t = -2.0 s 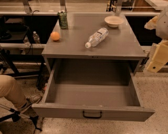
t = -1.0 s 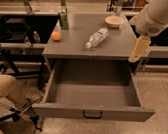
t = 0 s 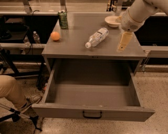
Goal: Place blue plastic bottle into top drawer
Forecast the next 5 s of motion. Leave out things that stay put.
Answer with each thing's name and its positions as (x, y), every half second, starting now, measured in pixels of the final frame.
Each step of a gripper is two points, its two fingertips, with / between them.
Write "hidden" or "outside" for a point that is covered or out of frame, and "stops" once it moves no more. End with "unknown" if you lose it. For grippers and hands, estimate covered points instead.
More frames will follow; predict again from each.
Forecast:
clear plastic bottle with blue-white label: (97, 38) (97, 38) (97, 38) (97, 38) (97, 38) (97, 38) (97, 38) (97, 38) (97, 38) (98, 39) (101, 37)
robot gripper: (119, 51)/(116, 21) (117, 49)/(111, 20) (114, 47)/(105, 21) (111, 47)/(100, 22) (109, 47)/(97, 23) (106, 47)/(94, 23) (104, 48)/(91, 25) (102, 49)/(90, 28) (99, 49)/(90, 33) (98, 47)/(92, 36) (100, 45)/(95, 34)

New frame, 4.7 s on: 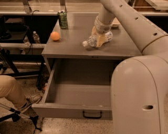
clear plastic bottle with blue-white label: (99, 39) (103, 37) (105, 37) (106, 39) (106, 44) (103, 53) (97, 67) (91, 74) (89, 76) (89, 79) (90, 81)
robot gripper: (98, 47)/(93, 36) (102, 44)/(96, 33) (103, 45)/(99, 33) (104, 47)/(100, 35) (103, 52)/(100, 40) (100, 61)/(97, 48) (94, 75)/(92, 61) (88, 82)/(86, 68) (86, 83)/(85, 70) (85, 85)/(85, 73) (86, 86)/(87, 75)

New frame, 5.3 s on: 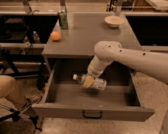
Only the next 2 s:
clear plastic bottle with blue-white label: (90, 82) (91, 81) (88, 84) (85, 90) (81, 95)
robot gripper: (86, 87)/(87, 76) (86, 86)/(88, 75) (89, 87)/(90, 78) (93, 89)/(93, 83) (98, 91)/(97, 87)

